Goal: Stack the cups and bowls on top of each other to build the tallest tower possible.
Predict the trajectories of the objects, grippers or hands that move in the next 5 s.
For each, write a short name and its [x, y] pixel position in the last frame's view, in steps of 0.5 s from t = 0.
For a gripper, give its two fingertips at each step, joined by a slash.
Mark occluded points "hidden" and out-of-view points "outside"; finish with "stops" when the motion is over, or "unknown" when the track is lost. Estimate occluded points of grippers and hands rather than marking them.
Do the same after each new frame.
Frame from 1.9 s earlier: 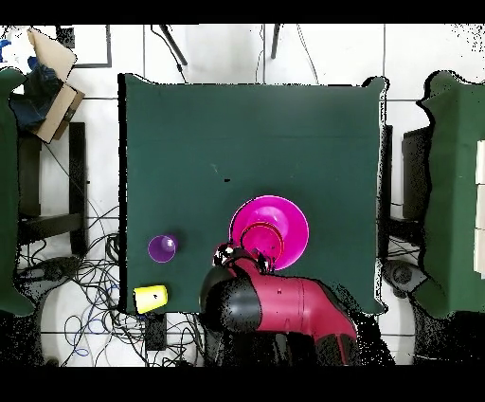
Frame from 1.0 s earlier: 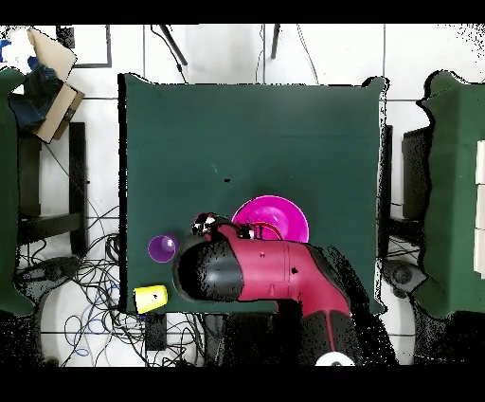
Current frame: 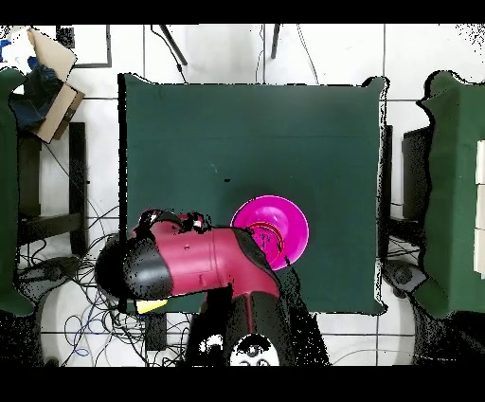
gripper: [175, 208]/[194, 210] [170, 212]/[188, 214] [180, 219]/[197, 222] [183, 222]/[199, 224] [182, 220]/[198, 223] [186, 217]/[202, 221] [186, 217]/[201, 221] [182, 218]/[197, 222] [179, 222]/[194, 226] [178, 222]/[193, 225] [173, 227]/[188, 230]

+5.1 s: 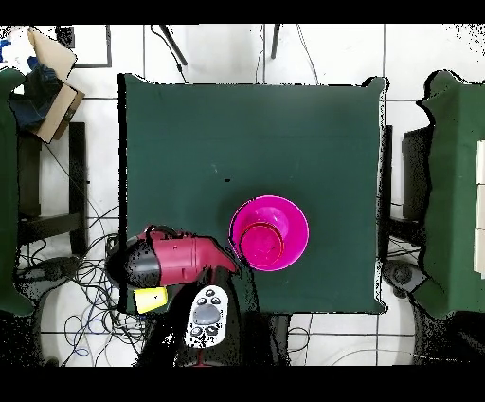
gripper: [173, 227]/[188, 230] [168, 229]/[183, 232] [172, 230]/[186, 233] [176, 231]/[191, 234] [183, 233]/[196, 237] [183, 233]/[197, 237] [180, 226]/[195, 230] [173, 214]/[188, 218] stops

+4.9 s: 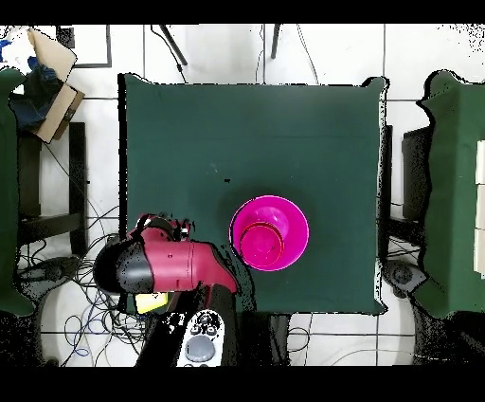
gripper: [169, 212]/[185, 217] [170, 215]/[186, 220] [170, 220]/[185, 224] [166, 222]/[182, 226] [161, 227]/[176, 231] [162, 234]/[177, 238] [163, 234]/[179, 238] [163, 236]/[179, 240] [166, 240]/[181, 243] [168, 241]/[182, 245] [171, 240]/[185, 243]

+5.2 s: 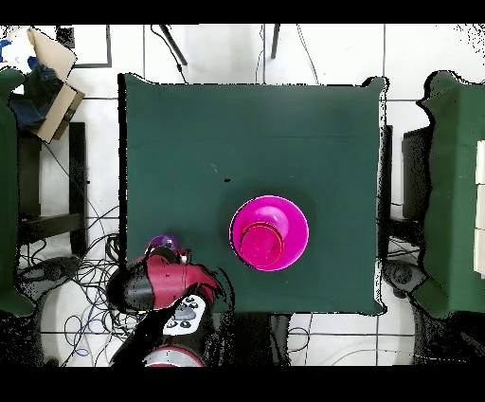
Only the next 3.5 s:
purple plastic cup: [163, 249] [163, 249] [163, 249] [166, 251] [165, 249] [164, 244] [159, 240] [156, 239]
gripper: [172, 244]/[186, 247] [172, 246]/[186, 249] [173, 249]/[187, 252] [175, 251]/[189, 254] [177, 247]/[177, 247] [179, 245]/[179, 245] [175, 238]/[175, 238] [176, 242]/[176, 242]

